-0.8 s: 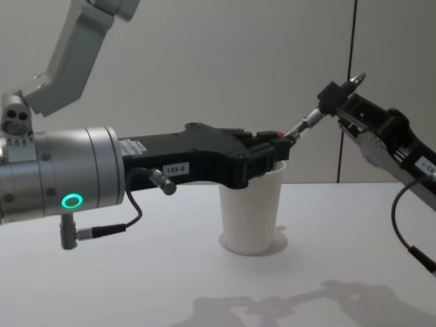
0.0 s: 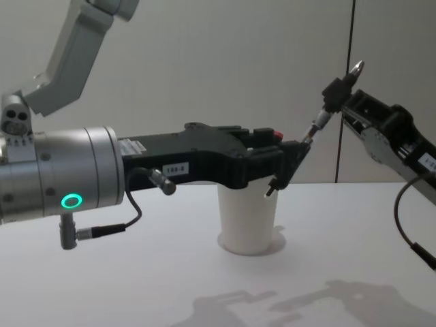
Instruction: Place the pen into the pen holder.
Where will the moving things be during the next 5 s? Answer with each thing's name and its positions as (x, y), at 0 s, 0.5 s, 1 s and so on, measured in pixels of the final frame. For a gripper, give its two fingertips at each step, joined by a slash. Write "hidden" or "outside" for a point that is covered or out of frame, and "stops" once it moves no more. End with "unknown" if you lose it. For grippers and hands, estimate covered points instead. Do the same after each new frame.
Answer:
black and silver pen: (314, 128) (312, 125) (314, 117) (319, 98) (319, 89) (310, 87) (291, 90) (279, 97) (273, 106) (266, 103) (256, 110)
left gripper: (296, 152)/(272, 137) (308, 159)/(261, 133) stops
right gripper: (330, 88)/(333, 97) (325, 83)/(329, 93) (320, 76)/(325, 84) (320, 59)/(326, 65) (319, 51)/(326, 56) (310, 50)/(316, 54) (291, 54)/(297, 57) (279, 63)/(285, 66) (272, 72)/(279, 75) (266, 70)/(273, 72) (255, 76)/(263, 77)

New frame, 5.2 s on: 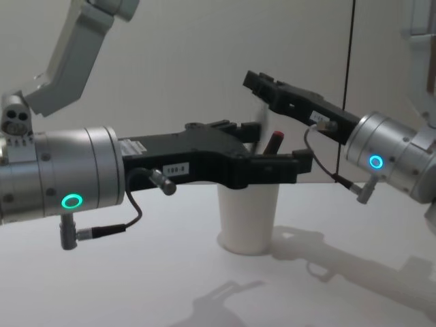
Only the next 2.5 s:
black and silver pen: (255, 150) (251, 187) stops
right gripper: (248, 79)/(262, 80) (239, 82)/(267, 85) (244, 78)/(281, 82) (261, 79)/(300, 80) (275, 80)/(315, 79) (279, 80)/(319, 79)

